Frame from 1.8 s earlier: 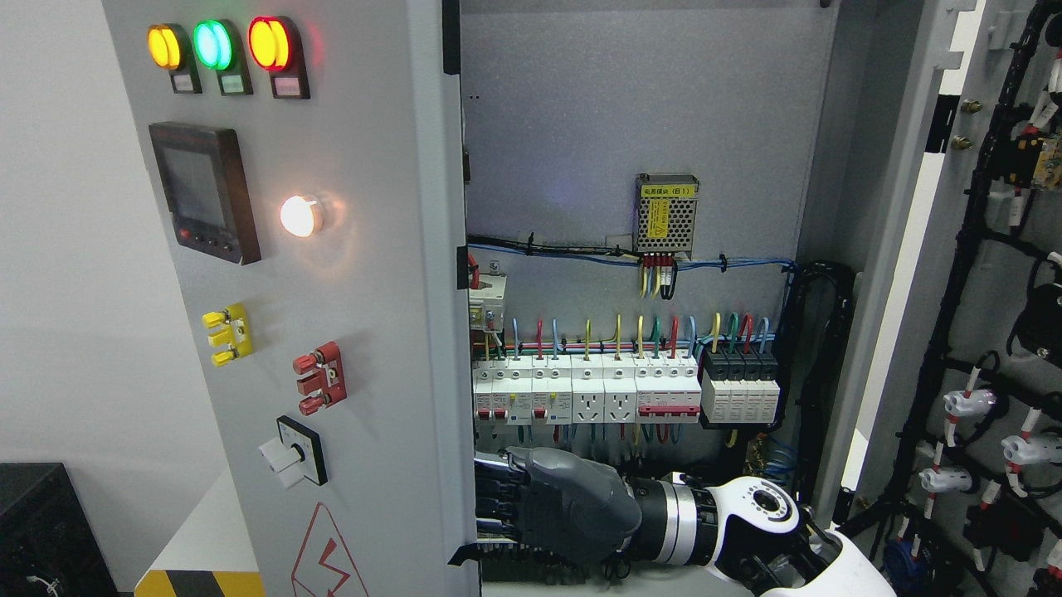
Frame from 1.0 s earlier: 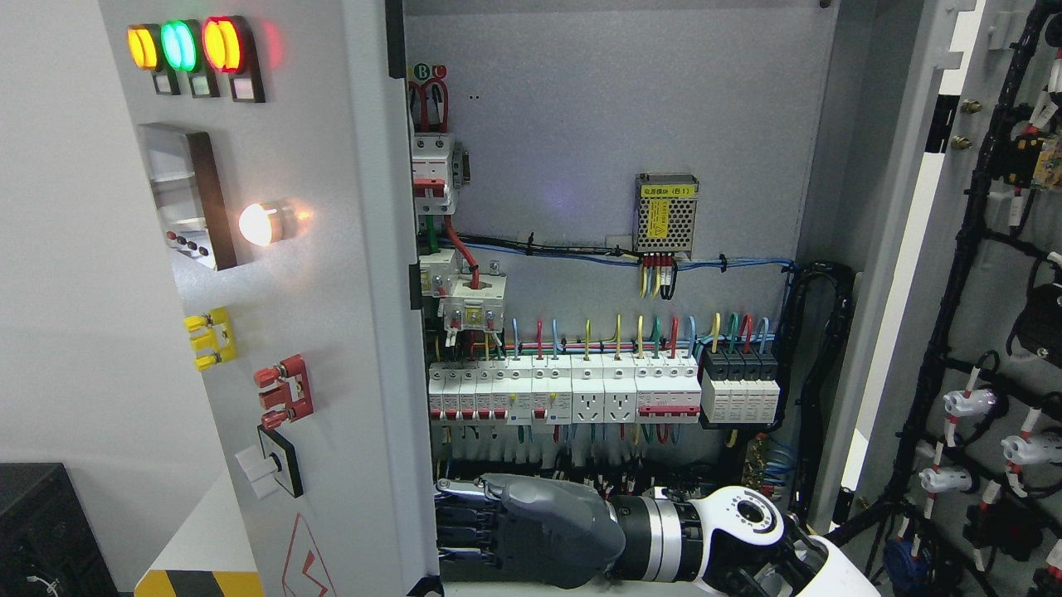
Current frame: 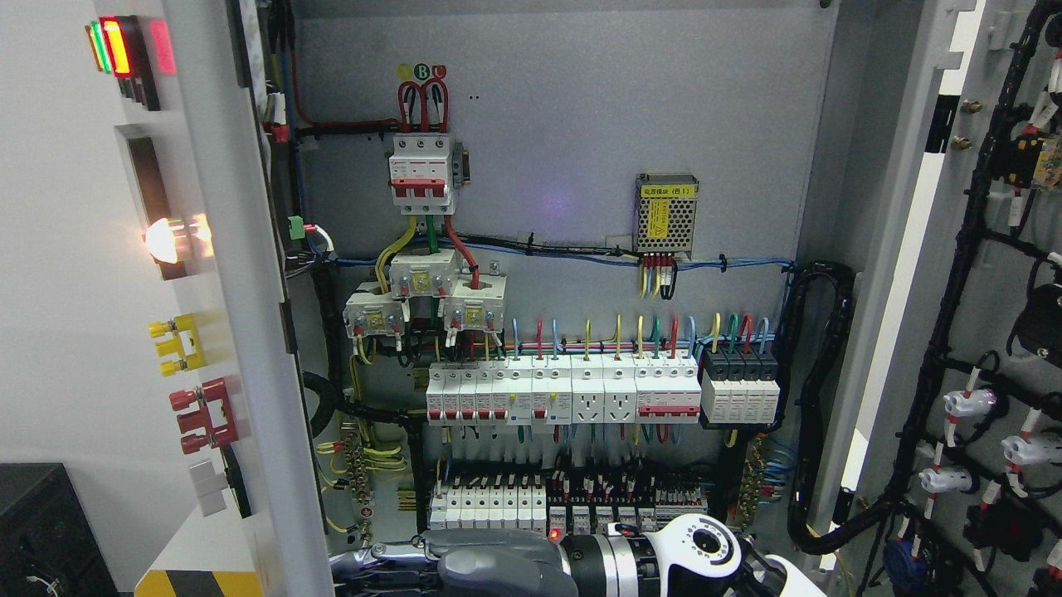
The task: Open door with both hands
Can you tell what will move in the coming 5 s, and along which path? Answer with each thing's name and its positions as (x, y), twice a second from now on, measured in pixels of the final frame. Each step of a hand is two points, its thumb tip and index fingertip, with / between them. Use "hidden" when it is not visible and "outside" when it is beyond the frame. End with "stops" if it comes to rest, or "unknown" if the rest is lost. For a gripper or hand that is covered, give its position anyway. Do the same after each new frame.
grey cabinet door with indicator lights and meter: (219, 295) (183, 297) (146, 298) (113, 302) stops
right robot hand: (417, 537)/(327, 562) (378, 560)/(300, 579) (340, 582)/(274, 595) (302, 589)/(241, 595) (285, 594)/(224, 595) outside outside (257, 589)/(191, 595) (265, 576)/(178, 594) (343, 541)/(279, 556) (422, 506)/(382, 517)

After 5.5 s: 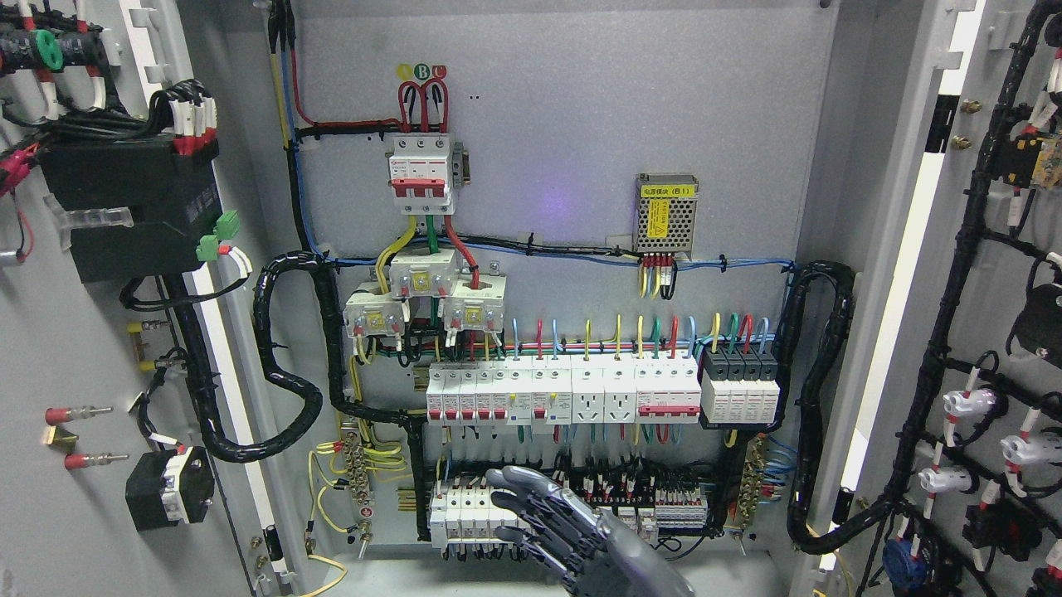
grey cabinet door with indicator lights and meter: (109, 307) (109, 307) (109, 307) (109, 307) (109, 307) (106, 308) (102, 310) (97, 315) (93, 320) stops
left robot hand: outside outside outside outside outside (231, 579)/(209, 594) (158, 578)/(134, 593) outside outside outside outside
right robot hand: (503, 471)/(488, 478) (622, 474)/(615, 494) (749, 466)/(740, 485) (867, 468)/(856, 486) (932, 473)/(915, 486) (973, 488)/(955, 505) (1010, 499)/(991, 523) outside outside outside outside

